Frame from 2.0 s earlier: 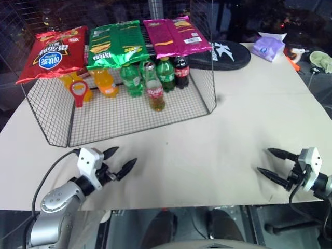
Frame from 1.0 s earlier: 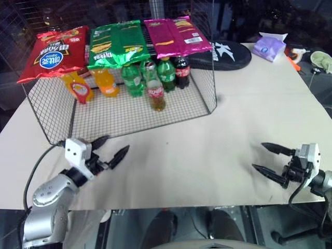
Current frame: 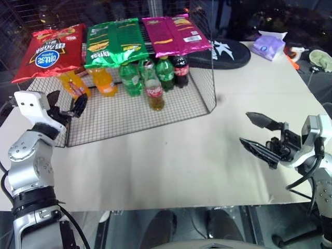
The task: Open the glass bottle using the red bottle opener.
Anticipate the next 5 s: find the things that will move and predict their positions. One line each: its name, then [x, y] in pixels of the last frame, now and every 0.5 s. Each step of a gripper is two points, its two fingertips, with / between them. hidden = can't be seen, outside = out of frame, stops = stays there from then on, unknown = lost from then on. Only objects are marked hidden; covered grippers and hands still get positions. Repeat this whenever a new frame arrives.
red bottle opener: [76, 90] [75, 90] [78, 91] [78, 90] [80, 91] [81, 91] [82, 91] [82, 92] [81, 93] [78, 94] [77, 87]
left gripper: [60, 90]/[86, 93] [58, 88]/[84, 91] [66, 85]/[91, 90] [70, 85]/[96, 90] [77, 87]/[85, 88] [78, 86]/[82, 86] [79, 86]/[82, 87] [79, 87]/[81, 88] [76, 88]/[79, 89] [74, 88]/[76, 89] [73, 81]/[75, 82]
right gripper: [246, 113]/[239, 137] [246, 115]/[238, 138] [244, 114]/[236, 137] [244, 115]/[236, 138] [244, 117]/[236, 140] [245, 117]/[236, 140] [244, 118]/[234, 140] [243, 121]/[234, 142] [242, 122]/[232, 144] stops

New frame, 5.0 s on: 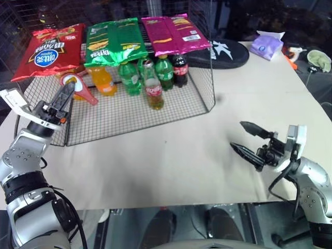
red bottle opener: [77, 87] [131, 98] [174, 108] [175, 111] [176, 113] [183, 111] [211, 102] [234, 97] [234, 98] [230, 99] [231, 99]
glass Coca-Cola bottle: [153, 87] [152, 87] [153, 87] [151, 87] [150, 88] [149, 88] [149, 88] [149, 88] [149, 88] [150, 91] [154, 110]
red metal bottle cap: [147, 63] [147, 63] [147, 63] [145, 63] [144, 63] [143, 63] [143, 63] [143, 63] [143, 63] [143, 67] [146, 85]
left gripper: [73, 81]/[75, 82] [127, 92]/[129, 93] [171, 102]/[173, 103] [172, 103]/[174, 105] [174, 105]/[176, 107] [172, 105]/[176, 108] [160, 103]/[168, 106] [140, 90]/[160, 97] [140, 85]/[161, 90] [141, 88]/[162, 92] [146, 107]/[168, 112]
right gripper: [240, 122]/[230, 143] [212, 122]/[201, 136] [188, 122]/[176, 131] [185, 124]/[176, 130] [183, 126]/[176, 130] [187, 124]/[181, 128] [213, 115]/[208, 117] [233, 109]/[228, 110] [232, 110]/[227, 110] [229, 111]/[224, 111] [229, 111]/[224, 112]

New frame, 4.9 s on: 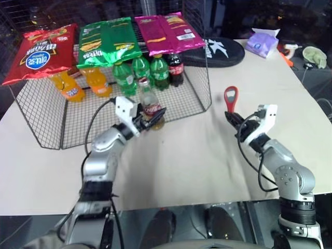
red bottle opener: [231, 100] [229, 99] [229, 98] [227, 99] [225, 99] [224, 99] [219, 97] [207, 99] [200, 100] [201, 100] [196, 102]
glass Coca-Cola bottle: [151, 106] [162, 127] [164, 130] stops
red metal bottle cap: [143, 80] [157, 102] [159, 109] stops
left gripper: [144, 103]/[166, 108] [155, 122]/[177, 130] [157, 118]/[181, 132] [162, 111]/[182, 128] [164, 108]/[183, 126] [159, 112]/[173, 120] [160, 112]/[174, 120] [161, 111]/[175, 120] [160, 113]/[175, 123] stops
right gripper: [229, 112]/[225, 112] [228, 111]/[223, 111] [227, 110]/[223, 111] [226, 111]/[221, 112] [224, 111]/[219, 112] [224, 111]/[218, 111] [220, 110]/[215, 110] [211, 110]/[206, 112] [207, 110]/[201, 114] [208, 111]/[202, 114] [204, 110]/[199, 114]

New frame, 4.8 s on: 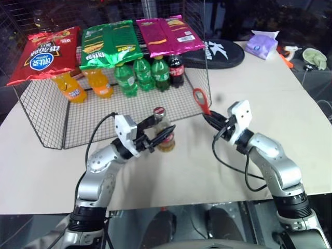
red bottle opener: [202, 101] [188, 105] [174, 109] [169, 110] [170, 109] [174, 104] [184, 94] [197, 87] [202, 104] [202, 132] [203, 133]
left gripper: [160, 115]/[176, 125] [160, 114]/[176, 125] [161, 114]/[176, 124] [161, 114]/[176, 124] [162, 114]/[177, 123] [163, 112]/[179, 122] [162, 111]/[179, 124] [159, 112]/[179, 128] [153, 114]/[171, 130] [129, 120]/[148, 131] [132, 127]/[151, 138]
right gripper: [209, 111]/[202, 114] [197, 108]/[194, 114] [185, 106]/[185, 114] [179, 107]/[180, 115] [180, 105]/[181, 113] [184, 95]/[187, 104] [194, 87]/[196, 95] [207, 87]/[205, 94] [210, 109]/[205, 114] [216, 132]/[205, 141] [219, 126]/[205, 136]

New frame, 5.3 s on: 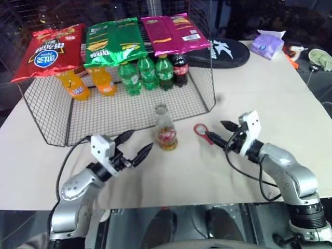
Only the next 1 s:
left gripper: [134, 130]/[153, 143] [143, 133]/[159, 148] [144, 137]/[159, 152]
right gripper: [220, 122]/[205, 132] [220, 122]/[204, 134] [224, 129]/[209, 143]

